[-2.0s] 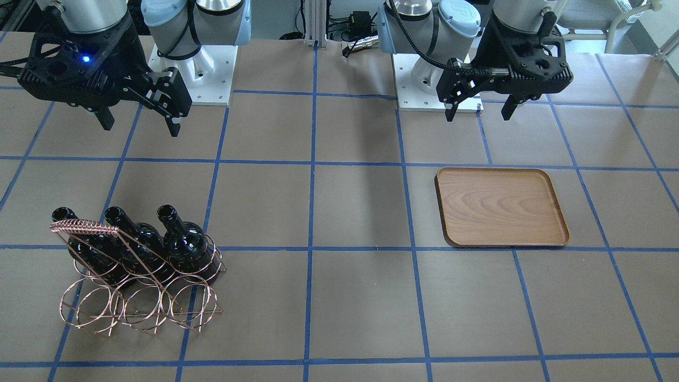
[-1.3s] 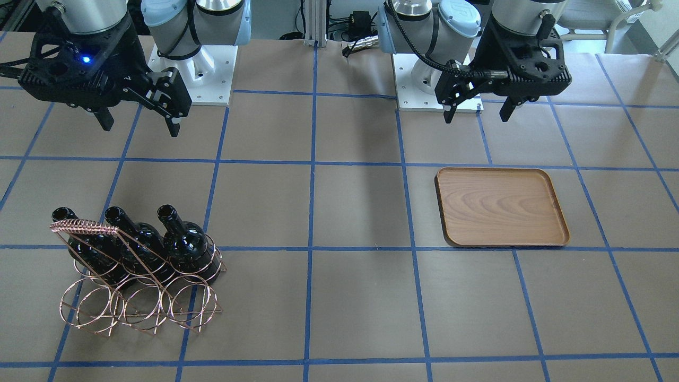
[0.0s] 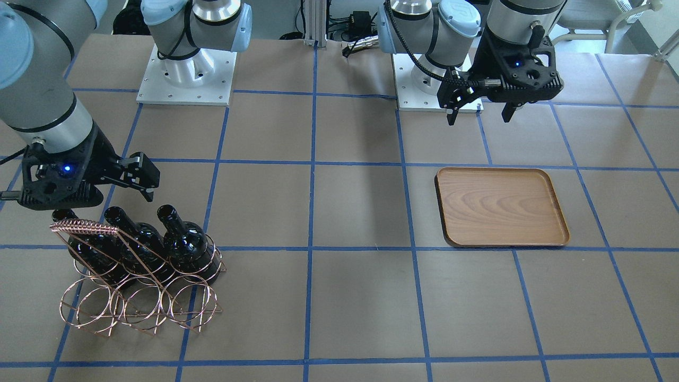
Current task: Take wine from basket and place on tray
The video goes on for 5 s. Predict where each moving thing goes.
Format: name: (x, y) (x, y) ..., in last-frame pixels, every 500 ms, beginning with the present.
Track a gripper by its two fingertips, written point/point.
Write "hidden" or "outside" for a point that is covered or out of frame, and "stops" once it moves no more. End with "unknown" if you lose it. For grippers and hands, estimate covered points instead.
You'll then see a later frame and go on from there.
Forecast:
dark wine bottle: (139, 243) (139, 243) (139, 243) (139, 243) (135, 224) (130, 202) (125, 181) (179, 158) (256, 159) (316, 185) (339, 195)
robot's right gripper: (147, 196)/(92, 199) (144, 215)/(95, 217) (138, 227)/(98, 228) (133, 226)/(114, 227) (133, 226)/(114, 226) (115, 208)/(94, 208) (97, 147)/(74, 146) (162, 119)/(143, 118) (260, 131)/(243, 128) (322, 157)/(306, 153) (373, 180)/(357, 175)

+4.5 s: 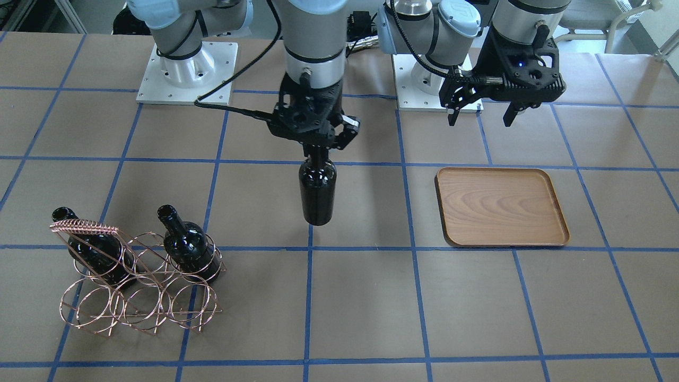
dark wine bottle: (317, 186) (339, 195) (362, 204) (377, 209) (385, 210) (394, 208) (397, 205) (399, 203) (402, 203) stops
robot's left gripper: (502, 124)/(452, 123) (503, 124)/(453, 123) (503, 124)/(453, 123) (503, 124)/(453, 123) (504, 124)/(454, 124) (517, 125)/(466, 123) (535, 122)/(483, 119) (546, 116)/(494, 113) (563, 115)/(512, 113) (565, 113)/(515, 112) (562, 120)/(512, 119)
robot's right gripper: (324, 157)/(308, 154) (374, 180)/(358, 175) (384, 184)/(368, 179) (386, 183)/(370, 178) (397, 185)/(381, 180) (405, 183)/(390, 178) (410, 180)/(395, 175) (415, 174)/(400, 170) (418, 177)/(394, 170) (419, 178)/(372, 165) (349, 153)/(297, 145)

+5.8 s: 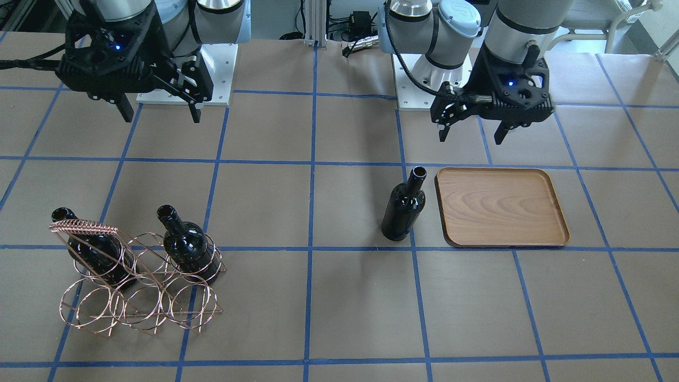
dark wine bottle: (404, 206) (404, 206) (404, 206) (404, 206) (404, 206) (405, 206) (405, 206) (414, 207) (440, 205) (479, 196) (517, 187)
robot's left gripper: (495, 141)/(445, 138) (459, 155)/(410, 150) (448, 173)/(401, 168) (439, 179)/(397, 175) (432, 184)/(399, 180) (428, 185)/(398, 182) (424, 184)/(404, 182) (426, 183)/(410, 182) (476, 176)/(459, 173) (542, 168)/(525, 164) (552, 165)/(537, 162)
robot's right gripper: (198, 121)/(136, 119) (186, 126)/(123, 126) (186, 124)/(122, 123) (185, 122)/(121, 121) (183, 115)/(119, 113) (182, 111)/(117, 109) (178, 111)/(113, 109) (175, 113)/(111, 110) (181, 116)/(117, 114) (185, 118)/(123, 114) (186, 118)/(124, 113)

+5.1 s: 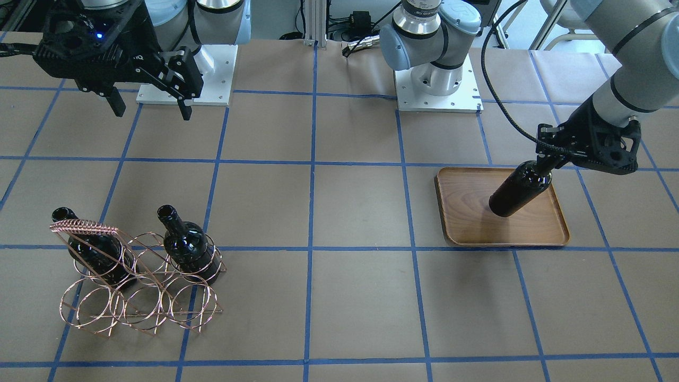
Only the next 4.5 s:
robot's left gripper: (553, 165)/(537, 162) (548, 167)/(533, 164) (550, 166)/(535, 163) (559, 167)/(533, 163) (580, 145)/(534, 139) (567, 115)/(520, 113) (514, 111)/(462, 108) (485, 106)/(433, 100) (489, 104)/(438, 98) (492, 106)/(441, 101)

